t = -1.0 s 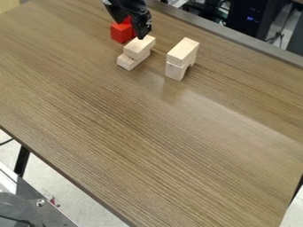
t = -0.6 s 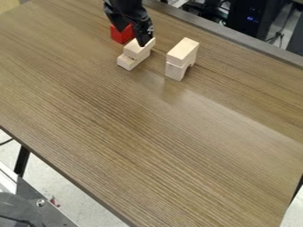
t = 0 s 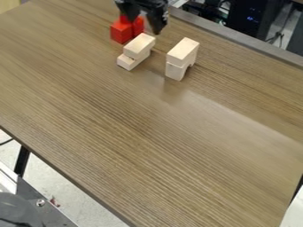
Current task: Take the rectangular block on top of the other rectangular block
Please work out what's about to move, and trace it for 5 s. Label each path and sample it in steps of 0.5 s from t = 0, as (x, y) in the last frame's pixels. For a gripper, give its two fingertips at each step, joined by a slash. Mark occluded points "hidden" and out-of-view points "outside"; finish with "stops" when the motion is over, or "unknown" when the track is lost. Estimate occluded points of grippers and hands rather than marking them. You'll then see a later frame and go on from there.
rectangular wooden block: (183, 52) (183, 52) (183, 52) (183, 52) (183, 52) (183, 52) (183, 52) (182, 51) (164, 39) (151, 35) (145, 34)
black robot gripper: (132, 22)/(157, 35) (148, 25)/(175, 37) (164, 27)/(193, 40) (162, 33)/(190, 47) (162, 39)/(189, 53) (164, 43)/(189, 56) (167, 48)/(190, 60) (171, 50)/(189, 60) (155, 39)/(172, 47) (142, 33)/(159, 42) (137, 33)/(153, 41)

